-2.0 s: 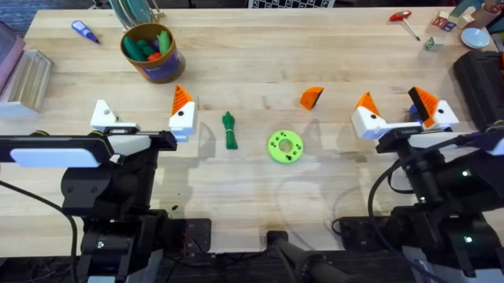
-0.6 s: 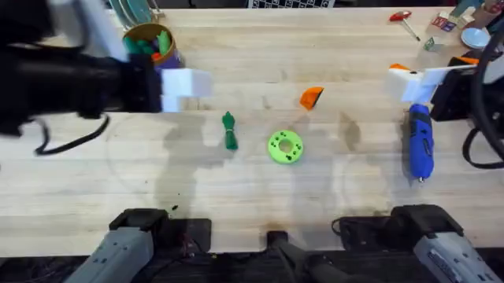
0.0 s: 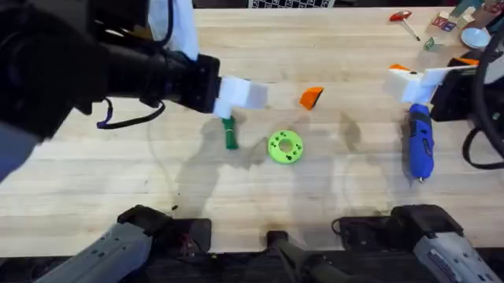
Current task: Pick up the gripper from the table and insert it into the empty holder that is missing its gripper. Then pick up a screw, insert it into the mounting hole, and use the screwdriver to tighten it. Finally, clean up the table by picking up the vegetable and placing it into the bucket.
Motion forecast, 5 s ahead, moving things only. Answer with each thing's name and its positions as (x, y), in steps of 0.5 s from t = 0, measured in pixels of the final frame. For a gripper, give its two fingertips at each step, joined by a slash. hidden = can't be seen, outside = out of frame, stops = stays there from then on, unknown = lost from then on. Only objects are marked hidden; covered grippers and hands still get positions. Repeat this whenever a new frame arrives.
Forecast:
left gripper: (239, 83)/(261, 101) (264, 38)/(317, 55) (215, 24)/(295, 60) (186, 30)/(278, 74) (187, 66)/(266, 100) (189, 101)/(254, 127) (191, 102)/(255, 128) (196, 103)/(259, 132) (212, 110)/(269, 154) (220, 114)/(273, 164) (220, 114)/(273, 164)
right gripper: (391, 67)/(452, 59) (391, 67)/(452, 59) (391, 67)/(452, 59) (391, 67)/(452, 59) (391, 67)/(452, 59) (391, 67)/(452, 59) (391, 67)/(452, 59) (391, 67)/(452, 59) (383, 68)/(441, 61) (350, 83)/(397, 71) (300, 105)/(334, 86)

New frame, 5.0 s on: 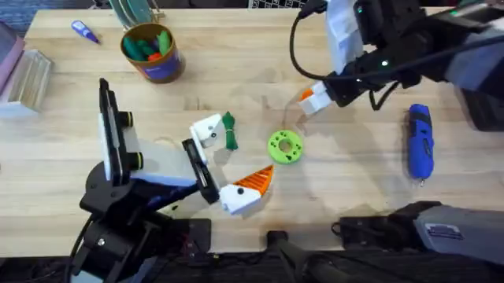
orange gripper fingertip: (311, 97) (311, 97) (311, 98) (290, 108) (270, 118) (251, 123) (235, 121) (220, 119) (212, 119) (221, 127) (226, 128)
left gripper: (220, 114)/(273, 164) (220, 114)/(273, 164) (220, 114)/(273, 164) (220, 114)/(273, 164) (220, 114)/(273, 164) (218, 113)/(272, 162) (214, 111)/(270, 158) (210, 108)/(268, 153) (202, 106)/(262, 143) (217, 113)/(272, 160) (249, 124)/(273, 164)
right gripper: (300, 105)/(334, 86) (301, 106)/(329, 88) (310, 101)/(318, 94) (293, 109)/(297, 102) (276, 118)/(275, 111) (259, 123)/(256, 115) (243, 121)/(241, 113) (228, 119)/(225, 111) (218, 117)/(215, 109) (209, 112)/(234, 127) (219, 113)/(249, 122)

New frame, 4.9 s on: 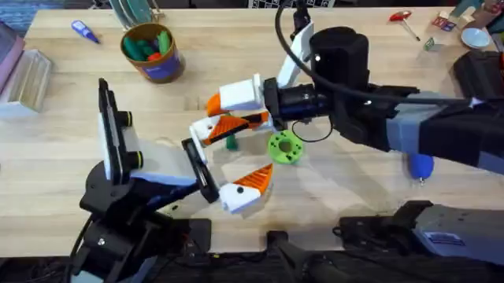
small black screw: (289, 157) (289, 157) hidden hidden hidden hidden (290, 119) (266, 83) hidden hidden (210, 127)
right gripper: (207, 111)/(239, 122) (264, 121)/(290, 122) (280, 155)/(299, 144) (283, 164)/(298, 151) (285, 161)/(295, 153) (287, 159)/(291, 156) (288, 119)/(292, 117) (264, 80)/(269, 79) (206, 111)/(211, 110) (207, 118)/(212, 117) (208, 125)/(213, 123)

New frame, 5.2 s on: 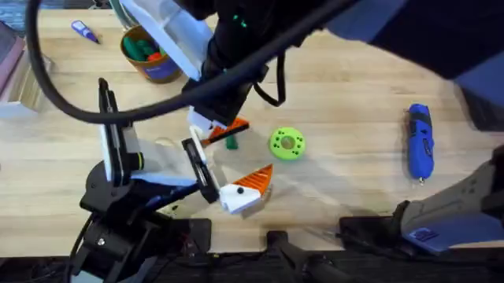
orange gripper fingertip: (226, 128) (226, 128) (226, 128) (226, 128) (226, 128) (226, 128) (239, 146) stops
small black screw: (210, 127) (210, 127) (210, 127) (210, 127) (210, 127) (210, 127) (220, 148) stops
left gripper: (250, 125)/(273, 164) (250, 125)/(273, 164) (250, 125)/(273, 164) (250, 125)/(273, 164) (250, 125)/(273, 164) (250, 125)/(273, 164) (260, 143)/(261, 145) stops
right gripper: (208, 128)/(213, 126) (232, 107)/(249, 100) (257, 86)/(285, 75) (286, 89)/(318, 71) (321, 126)/(349, 98) (302, 186)/(310, 154) (302, 168)/(317, 139) (322, 129)/(353, 110) (368, 107)/(409, 103) (401, 108)/(448, 114) (398, 122)/(442, 127)

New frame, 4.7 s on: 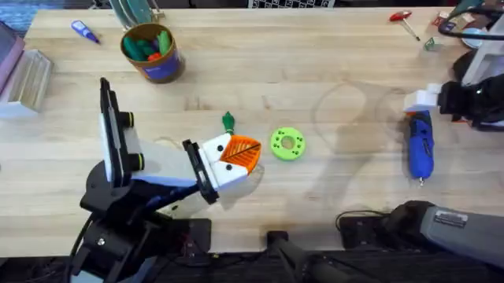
blue electric screwdriver: (421, 143) (421, 143) (418, 134) (417, 117) (414, 74) (376, 59) (332, 53) (282, 59) (231, 66) (230, 72) (229, 75)
right gripper: (406, 115)/(454, 119) (392, 127)/(435, 133) (402, 117)/(432, 123) (411, 97)/(432, 105) (412, 49)/(436, 54) (383, 27)/(411, 23) (340, 21)/(371, 9) (276, 39)/(311, 21) (211, 57)/(250, 33) (210, 61)/(247, 38) (210, 61)/(247, 39)

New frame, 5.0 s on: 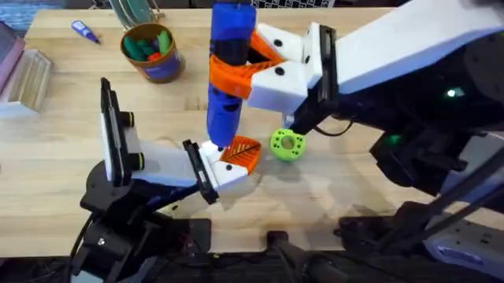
orange gripper fingertip: (239, 146) (239, 146) (239, 146) (239, 146) (239, 146) (237, 144) (229, 133) (205, 121) (177, 112) hidden hidden
small black screw: (220, 148) (220, 148) (220, 148) (220, 148) (220, 148) (219, 145) (213, 132) (187, 120) (155, 111) hidden hidden
blue electric screwdriver: (229, 75) (243, 55) (267, 39) (318, 49) (315, 76) stops
left gripper: (260, 143)/(261, 145) (260, 143)/(261, 145) (260, 143)/(261, 145) (260, 143)/(261, 145) (260, 143)/(261, 145) (259, 141)/(263, 147) (252, 130)/(271, 160) (227, 117)/(260, 144) (197, 106)/(241, 116) (200, 111)/(245, 116) (202, 115)/(249, 116)
right gripper: (210, 61)/(247, 39) (228, 33)/(264, 17) (254, 18)/(288, 4) (302, 53)/(320, 30) (297, 89)/(301, 65) (289, 103)/(300, 55) (294, 81)/(325, 46) (298, 69)/(337, 40) (301, 66)/(340, 38) stops

